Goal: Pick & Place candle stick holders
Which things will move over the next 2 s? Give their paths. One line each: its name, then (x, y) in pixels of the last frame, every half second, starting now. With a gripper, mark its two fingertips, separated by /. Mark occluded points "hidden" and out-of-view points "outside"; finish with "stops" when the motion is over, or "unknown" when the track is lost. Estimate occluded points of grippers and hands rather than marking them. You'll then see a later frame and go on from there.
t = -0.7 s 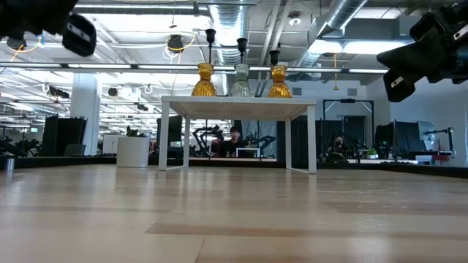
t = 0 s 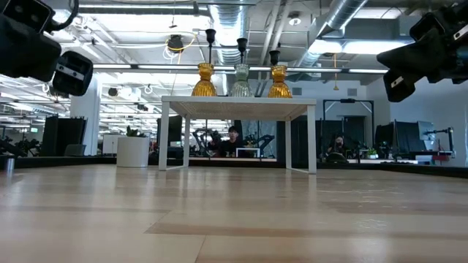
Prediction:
robot's left gripper: (58, 48)/(57, 48) (53, 87)/(52, 87) (46, 118)/(45, 118) (44, 123)/(43, 123) (45, 122)/(44, 122)

